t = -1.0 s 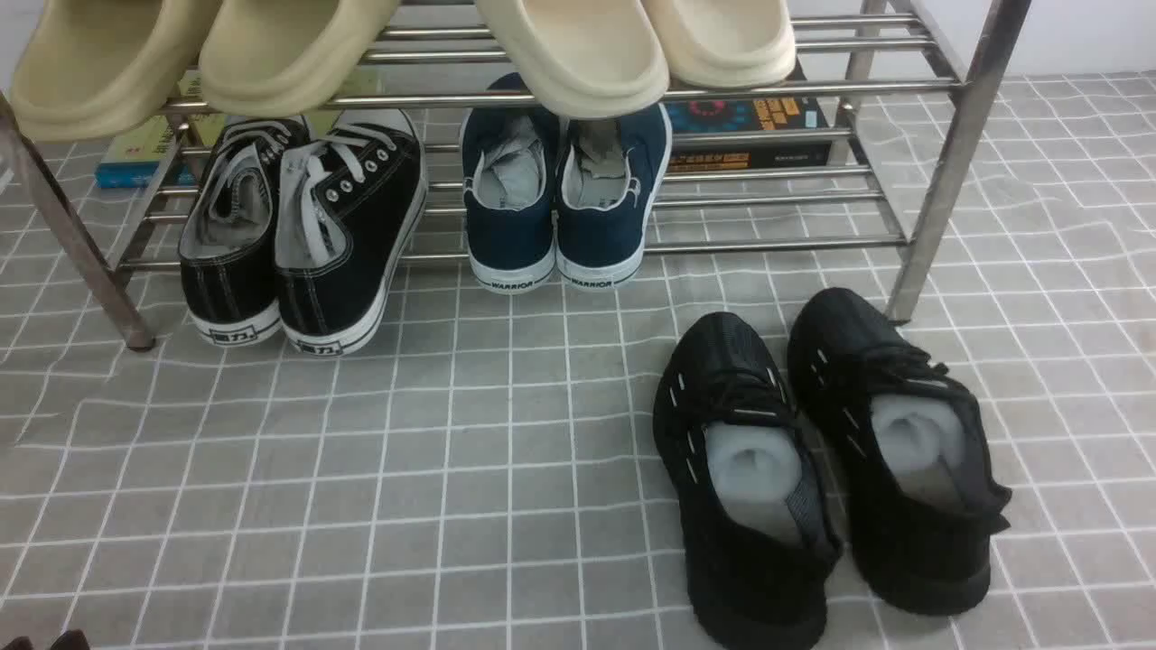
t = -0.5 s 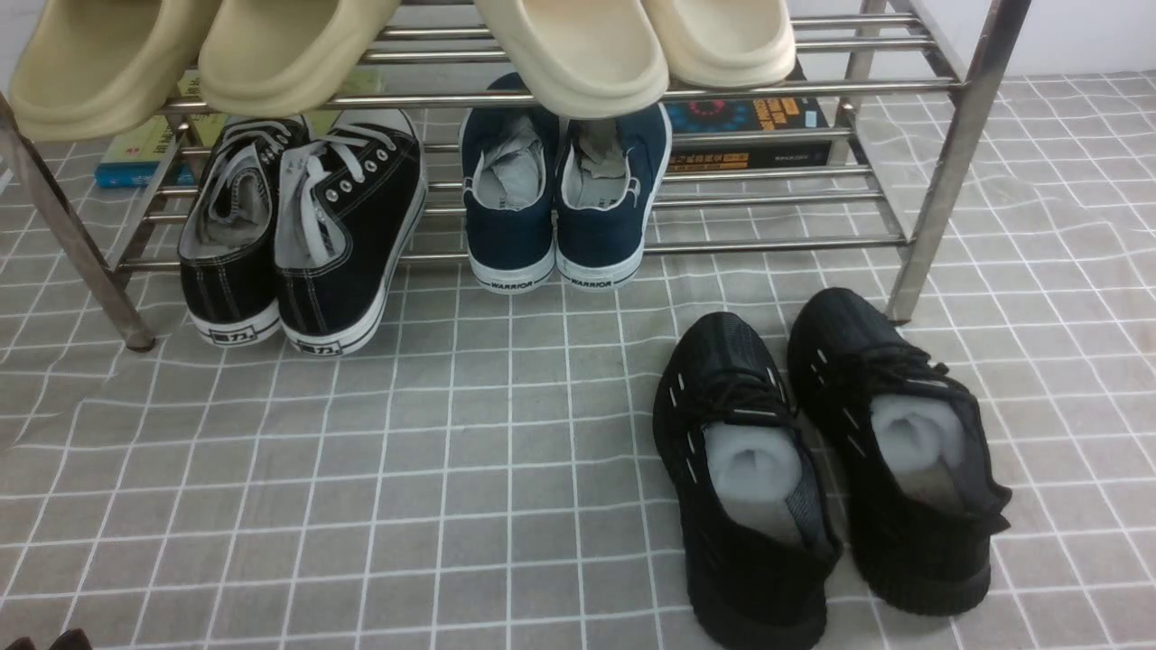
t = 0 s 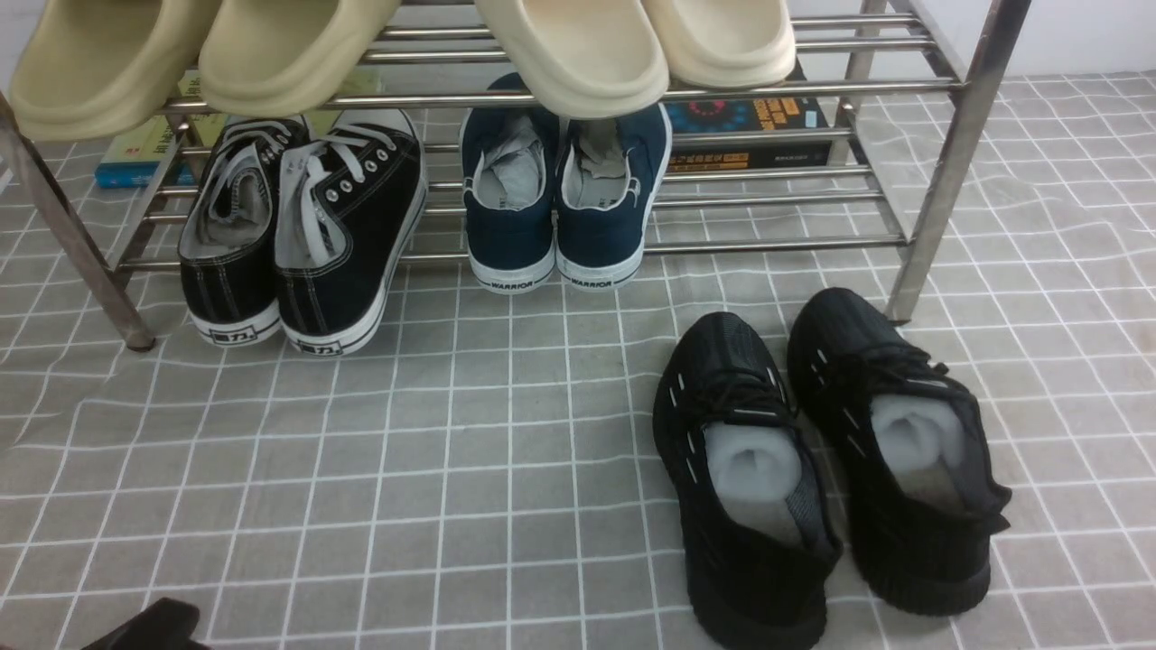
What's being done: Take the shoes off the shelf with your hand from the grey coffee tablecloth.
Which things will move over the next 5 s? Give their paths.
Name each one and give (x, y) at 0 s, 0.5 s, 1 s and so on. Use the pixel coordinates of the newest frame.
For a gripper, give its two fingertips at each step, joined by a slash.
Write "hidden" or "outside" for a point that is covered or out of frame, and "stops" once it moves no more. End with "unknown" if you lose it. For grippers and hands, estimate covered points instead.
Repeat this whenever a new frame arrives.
black canvas sneaker with white laces: (242, 229) (242, 229) (242, 229) (242, 230) (239, 237) (214, 268) (160, 368) (155, 455) (156, 474) stops
black canvas sneaker with white laces: (347, 227) (347, 227) (347, 227) (347, 227) (347, 227) (347, 227) (347, 227) (347, 227) (347, 227) (347, 227) (343, 287)
robot's left gripper: outside/(174, 617) (28, 492)/(30, 487) (82, 359)/(112, 333) (116, 260)/(180, 201) (164, 297)/(223, 251) (171, 305)/(173, 304) (40, 416)/(43, 414) (60, 532)/(63, 530) (12, 414)/(83, 379) (229, 258)/(295, 229) (291, 315)/(301, 311)

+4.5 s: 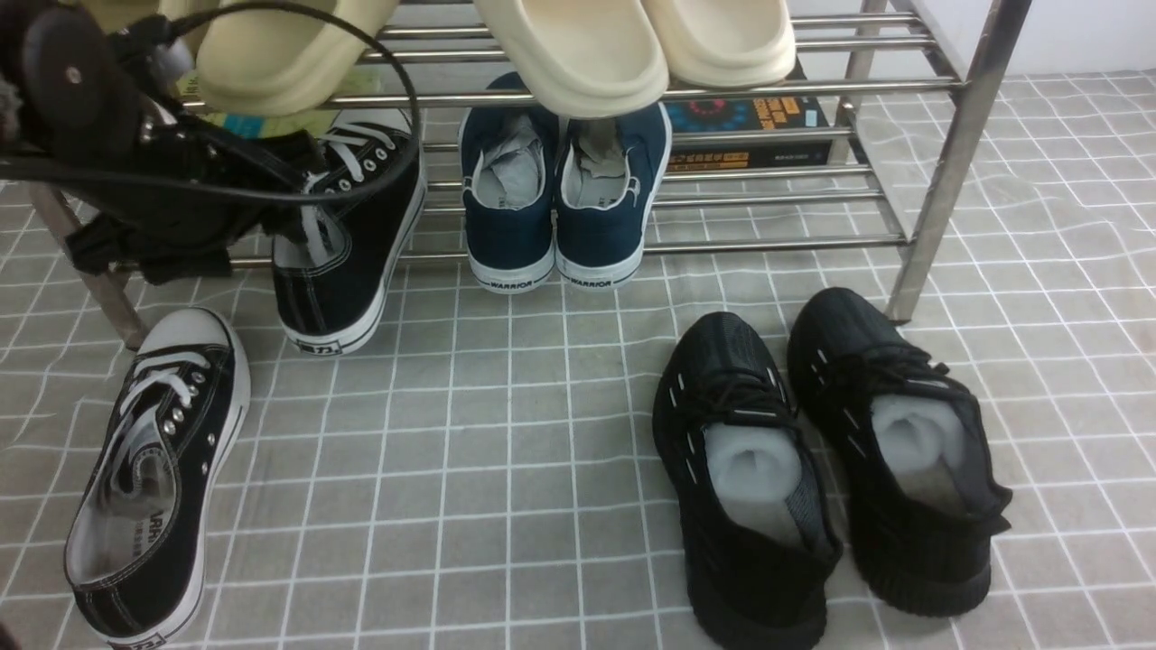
black canvas sneaker with white laces: (347, 227) (343, 287) (338, 347) (331, 410) (317, 473) (285, 466) (274, 460) (282, 471) stops
robot's left gripper: (229, 258)/(295, 229) (291, 315)/(301, 311) (219, 421)/(223, 419) (249, 507)/(252, 505) (220, 561)/(225, 558) (173, 533)/(179, 529) (217, 525)/(258, 498) (200, 442)/(233, 429) (177, 546)/(178, 546) (165, 542)/(167, 542) (99, 575)/(103, 575)

